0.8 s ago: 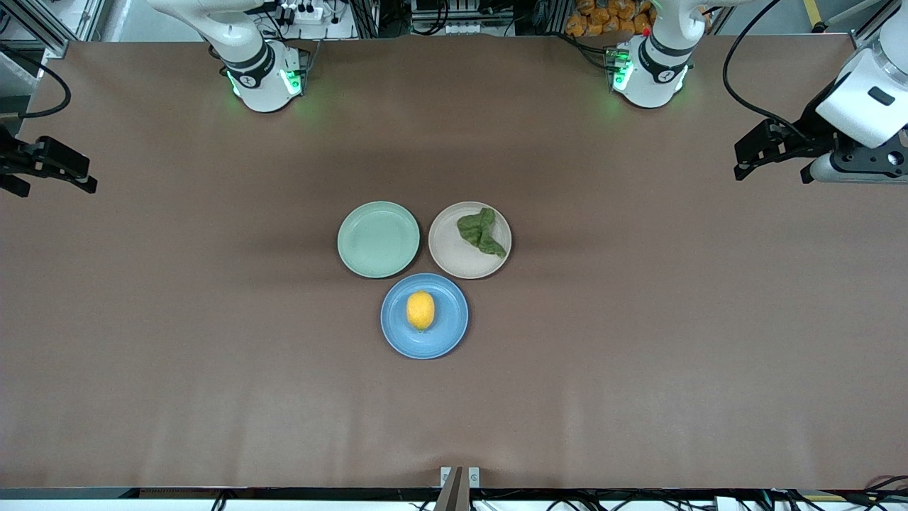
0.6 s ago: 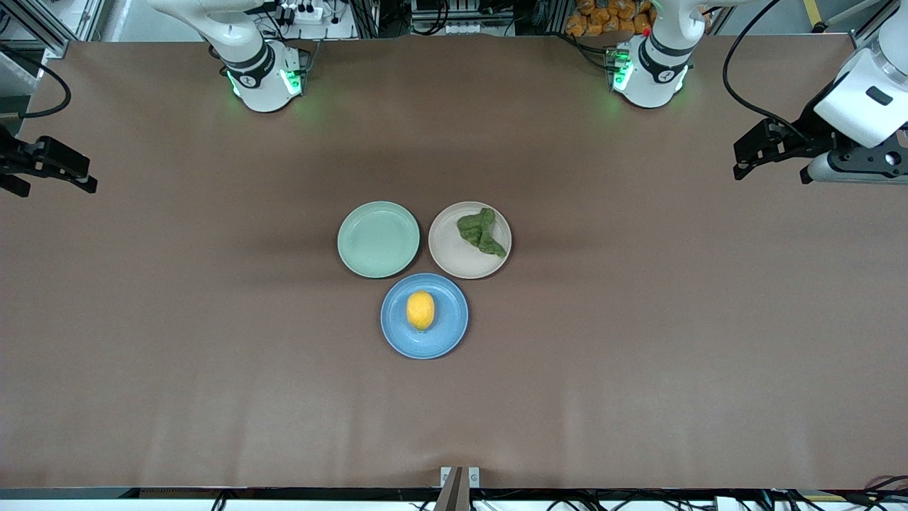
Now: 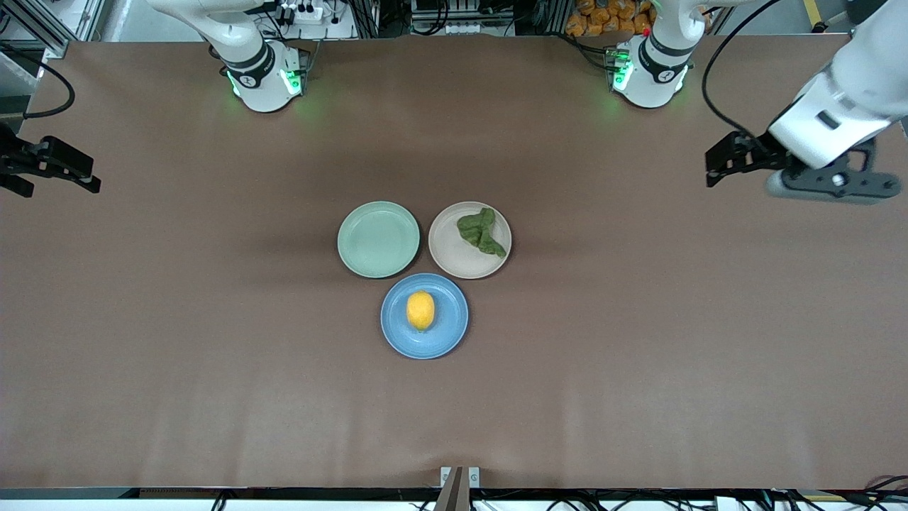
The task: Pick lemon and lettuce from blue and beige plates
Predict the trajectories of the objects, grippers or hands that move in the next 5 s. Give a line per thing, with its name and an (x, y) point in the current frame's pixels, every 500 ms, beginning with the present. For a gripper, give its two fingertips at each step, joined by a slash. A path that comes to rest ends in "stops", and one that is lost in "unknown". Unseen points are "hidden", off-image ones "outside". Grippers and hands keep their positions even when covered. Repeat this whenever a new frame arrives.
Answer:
yellow lemon: (420, 309) (420, 309) (420, 309) (420, 309) (420, 309) (420, 309) (419, 312) (411, 319) (357, 321) (285, 304) (225, 290)
robot's left gripper: (709, 184)/(768, 190) (636, 205)/(688, 214) (563, 219)/(609, 226) (515, 236)/(557, 238) (484, 236)/(523, 235) (477, 238)/(514, 236) (466, 232)/(502, 231) (458, 236)/(493, 234) (463, 233)/(476, 232) (472, 237)/(473, 237) (516, 270)/(518, 270)
robot's right gripper: (36, 192)/(97, 187) (86, 210)/(144, 208) (231, 266)/(280, 270) (351, 295)/(390, 304) (396, 297)/(432, 305) (401, 301)/(437, 308) (409, 305)/(433, 309) (402, 310)/(427, 316) (344, 307)/(371, 313) (259, 292)/(287, 293) (209, 277)/(236, 275)

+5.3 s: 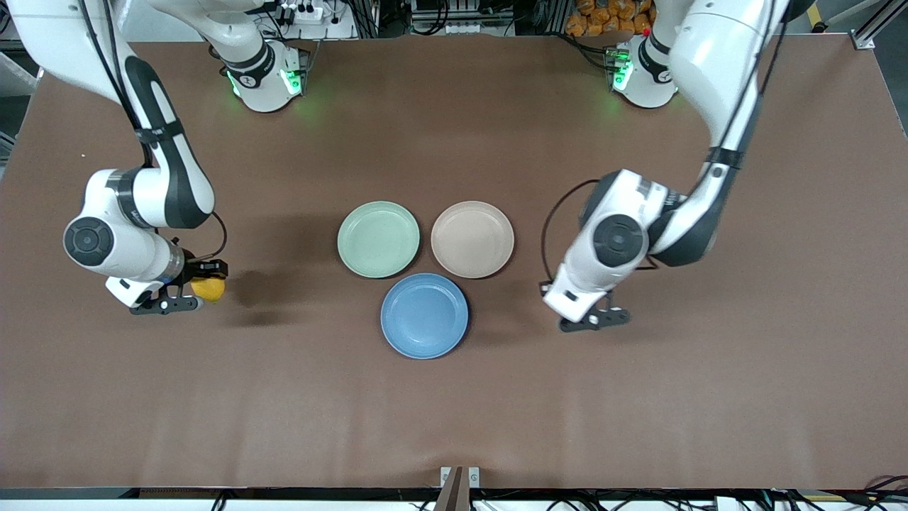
robot's left gripper: (561, 294)/(563, 294) (633, 315)/(635, 315) (645, 317)/(666, 317) (631, 314)/(673, 314) (647, 275)/(692, 274) (664, 225)/(710, 222) (685, 230)/(737, 227) (721, 187)/(781, 187) (733, 155)/(796, 157) stops
robot's right gripper: (195, 277)/(222, 275) (206, 286)/(231, 284) (191, 292)/(228, 289) (156, 286)/(199, 283) (117, 243)/(167, 238) (54, 189)/(112, 186) (19, 174)/(84, 172) (12, 186)/(78, 183) (8, 185)/(74, 184) (9, 185)/(75, 183) (18, 186)/(81, 183)

